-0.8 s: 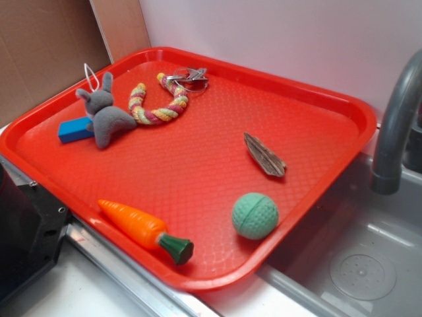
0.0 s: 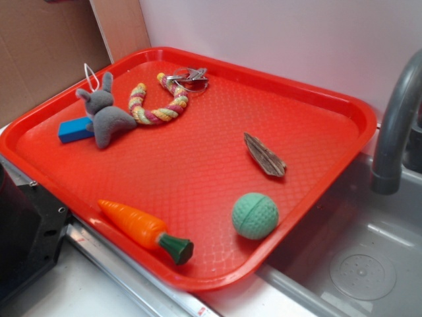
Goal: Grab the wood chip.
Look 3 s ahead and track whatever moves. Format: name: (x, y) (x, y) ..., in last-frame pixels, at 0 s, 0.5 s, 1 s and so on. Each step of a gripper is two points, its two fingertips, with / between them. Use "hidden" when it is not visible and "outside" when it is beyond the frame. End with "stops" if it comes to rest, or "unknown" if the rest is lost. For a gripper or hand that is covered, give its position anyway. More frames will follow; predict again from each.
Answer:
brown wood chip: (265, 156) (265, 156) (265, 156) (265, 156) (260, 157) (253, 157) (247, 153)
robot's right gripper: outside outside (168, 71)/(224, 62) (214, 107)/(271, 107) (232, 141)/(288, 143) (248, 157)/(289, 160) (228, 107)/(251, 112)

